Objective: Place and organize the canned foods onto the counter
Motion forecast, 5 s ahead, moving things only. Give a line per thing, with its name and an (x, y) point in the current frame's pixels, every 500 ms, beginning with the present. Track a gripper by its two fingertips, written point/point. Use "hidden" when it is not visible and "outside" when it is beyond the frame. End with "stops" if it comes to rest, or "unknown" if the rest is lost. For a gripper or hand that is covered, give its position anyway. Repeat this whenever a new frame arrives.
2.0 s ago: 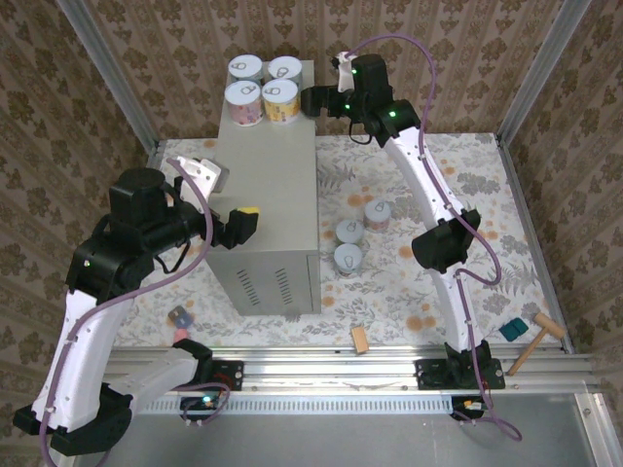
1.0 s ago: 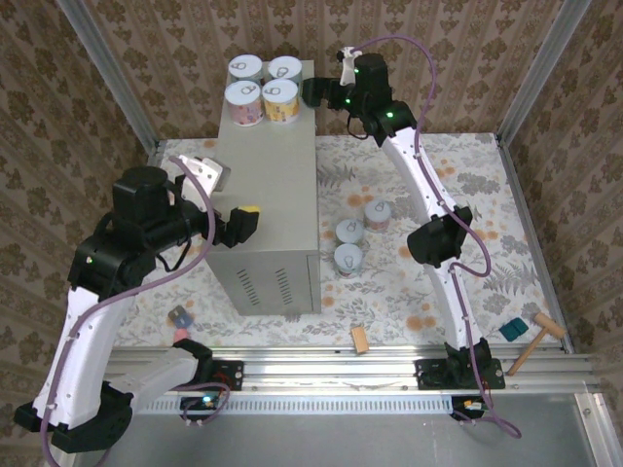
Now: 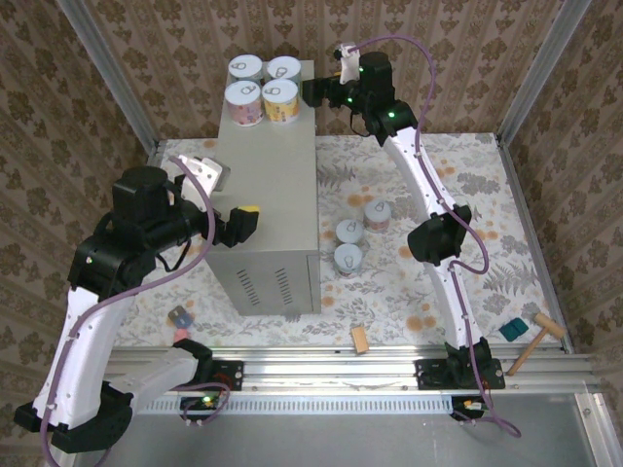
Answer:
robot's left gripper: (219, 186)/(256, 209) (219, 184)/(256, 207) (220, 184)/(257, 207) (220, 184)/(256, 207) (216, 185)/(253, 209) (211, 185)/(250, 209) (208, 178)/(247, 203) (253, 182)/(286, 214) (309, 197)/(339, 234) (322, 201)/(352, 239) (314, 198)/(345, 235)
robot's right gripper: (307, 84)/(336, 77) (307, 84)/(336, 76) (309, 83)/(339, 74) (302, 83)/(333, 72) (302, 83)/(334, 72) (311, 91)/(344, 80) (354, 129)/(393, 119) (388, 213)/(426, 210) (384, 246)/(419, 247) (373, 235)/(402, 234) (367, 212)/(393, 211)

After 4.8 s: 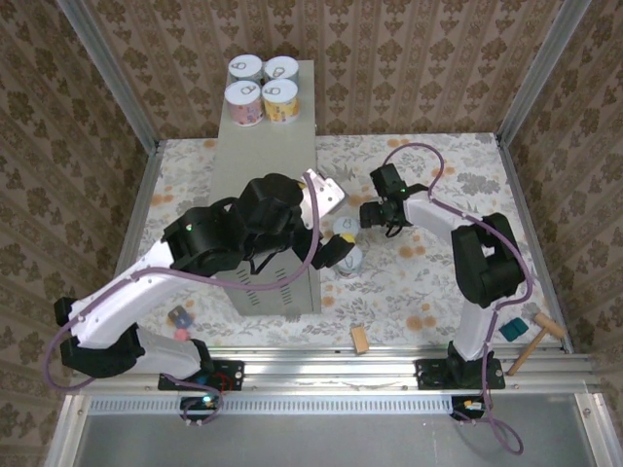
pink fruit can: hidden hidden (380, 205) (384, 175) (375, 168) (349, 161) (312, 166) (274, 170) stops
robot's left gripper: (317, 200)/(348, 238) (308, 194)/(340, 229) (302, 190)/(334, 225) (284, 187)/(318, 221) (251, 183)/(288, 216) (216, 193)/(255, 227) (197, 197)/(239, 230) (196, 199)/(238, 232) (214, 182)/(256, 213) (227, 173)/(267, 200) (248, 163)/(286, 188)
robot's right gripper: (369, 219)/(397, 218) (368, 212)/(392, 210) (372, 207)/(394, 205) (376, 185)/(400, 180) (370, 178)/(392, 170) (351, 172)/(370, 159) (312, 183)/(332, 166) (273, 183)/(294, 160) (268, 186)/(291, 160) (279, 173)/(312, 142) (338, 192)/(374, 163)

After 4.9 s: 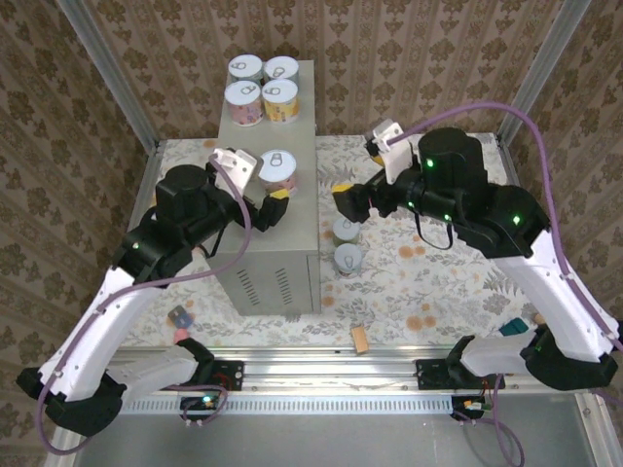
pink fruit can: (278, 172) (271, 168) (264, 164) (256, 159) (248, 155) (246, 153) (244, 151) (241, 144) (241, 139) stops
robot's left gripper: (245, 166)/(283, 192) (258, 156)/(291, 177) (238, 148)/(270, 163) (236, 138)/(270, 152) (227, 134)/(266, 152) (223, 149)/(259, 166) (226, 147)/(258, 161) (224, 141)/(254, 154) (228, 135)/(257, 147) stops
robot's right gripper: (336, 188)/(372, 158) (340, 209)/(374, 182) (337, 207)/(371, 182) (333, 204)/(367, 180) (333, 203)/(367, 180) (326, 204)/(357, 180) stops

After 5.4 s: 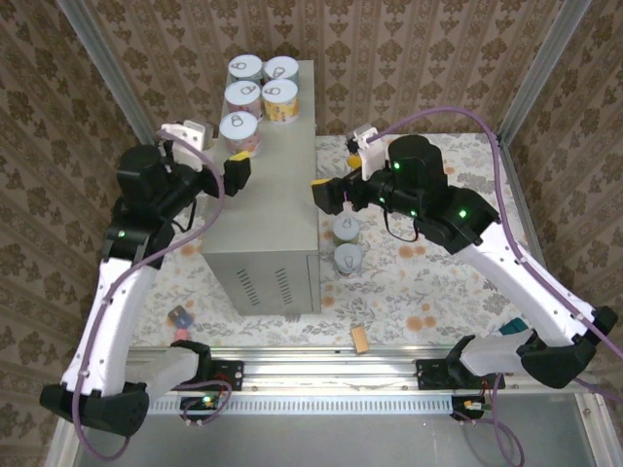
robot's left gripper: (205, 139)/(245, 154) (159, 146)/(204, 149) (162, 145)/(205, 146) (175, 144)/(214, 145) (180, 140)/(218, 141) stops
robot's right gripper: (314, 183)/(348, 162) (293, 165)/(326, 149) (273, 152)/(293, 143) (262, 148)/(279, 141) (261, 147)/(277, 141) (258, 145)/(274, 139) (258, 145)/(274, 139) (259, 144)/(275, 138) (259, 145)/(276, 139) (261, 147)/(281, 139) (295, 160)/(335, 143)

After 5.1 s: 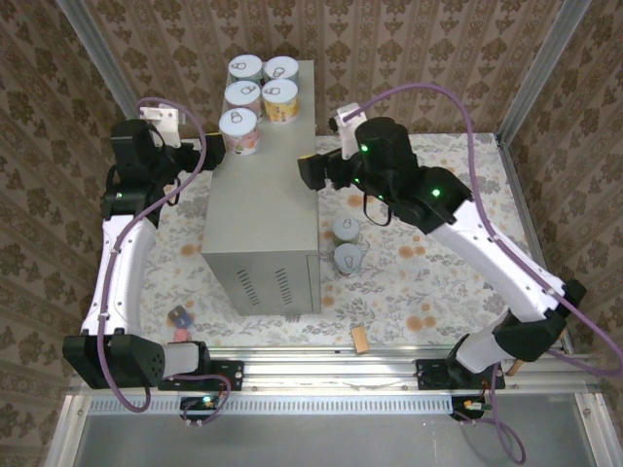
pale blue can: (348, 260) (348, 260) (348, 260) (348, 260) hidden hidden hidden hidden hidden (355, 179) (327, 160)
robot's left gripper: (180, 136)/(218, 137) (175, 137)/(214, 138) (195, 147)/(235, 160) (267, 192)/(295, 222) (309, 204)/(333, 244) (314, 204)/(338, 245) (313, 202)/(337, 244) (312, 201)/(336, 243) (297, 196)/(323, 237) (248, 181)/(284, 214) (222, 178)/(261, 205)
robot's right gripper: (305, 159)/(346, 142) (339, 179)/(381, 163) (356, 206)/(396, 195) (357, 243)/(394, 236) (342, 268)/(376, 259) (334, 270)/(364, 261) (333, 264)/(359, 257) (342, 252)/(367, 246) (361, 214)/(388, 206) (346, 188)/(370, 177) (322, 164)/(344, 153)

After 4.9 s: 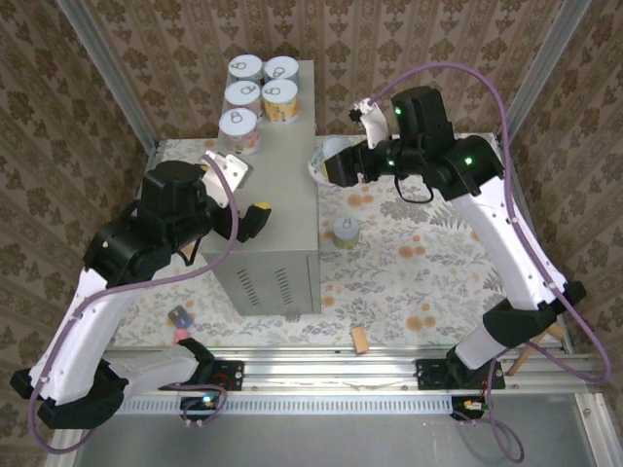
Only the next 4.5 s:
pale blue can: (332, 161) (309, 157) (299, 159) (289, 157) (283, 156) (282, 156) (282, 155) (283, 154) (284, 149) (278, 137)
robot's left gripper: (224, 177)/(263, 205) (215, 181)/(255, 210) (214, 185)/(253, 213) stops
robot's right gripper: (326, 166)/(347, 155) (303, 162)/(324, 149) (290, 168)/(313, 150) (277, 166)/(302, 146) (273, 166)/(298, 146) (270, 166)/(298, 144) (271, 176)/(301, 153) (278, 176)/(307, 154) (276, 168)/(301, 150) (272, 155)/(297, 139)

